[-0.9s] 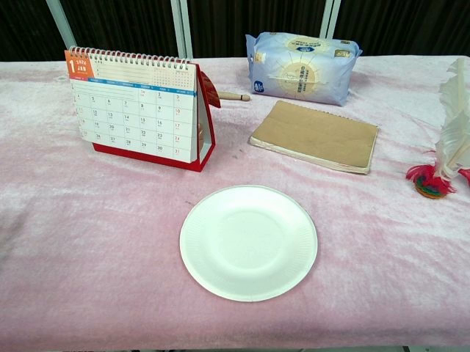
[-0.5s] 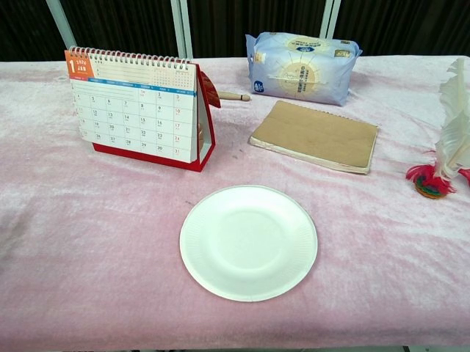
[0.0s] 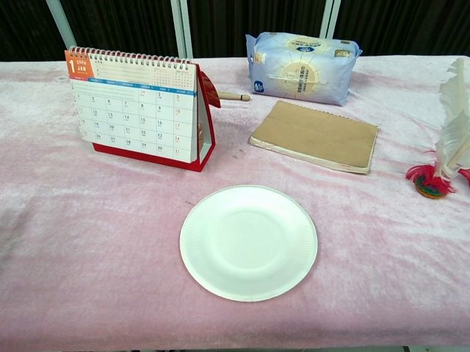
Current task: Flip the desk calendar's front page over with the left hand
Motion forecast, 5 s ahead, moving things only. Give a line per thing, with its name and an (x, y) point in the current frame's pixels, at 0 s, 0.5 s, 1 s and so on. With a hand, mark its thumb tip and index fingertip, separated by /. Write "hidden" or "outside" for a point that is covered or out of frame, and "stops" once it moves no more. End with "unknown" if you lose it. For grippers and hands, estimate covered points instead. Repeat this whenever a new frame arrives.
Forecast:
January calendar page: (134, 106) (134, 106) (134, 106) (134, 106) (134, 106) (133, 106) (129, 105) (125, 100) (123, 89) (121, 73) (125, 32)
left robot hand: outside outside outside (56, 179)/(49, 130) (82, 184)/(73, 137) (99, 187)/(90, 140) (102, 186)/(94, 139) (96, 185)/(92, 139) (92, 183)/(96, 144) (89, 175)/(96, 141) (99, 142)/(105, 109)

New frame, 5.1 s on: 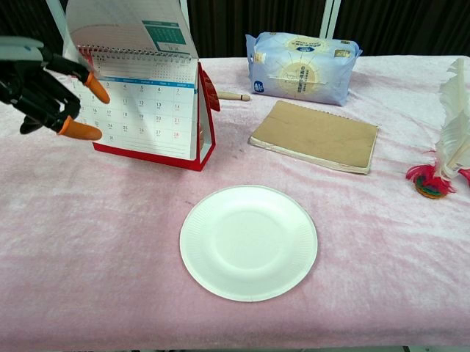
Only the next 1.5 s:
January calendar page: (126, 23) (121, 15) (138, 42) (150, 67)
left robot hand: (101, 135)/(108, 102) (110, 67)/(123, 1) (111, 84)/(134, 7) (96, 105)/(124, 32)

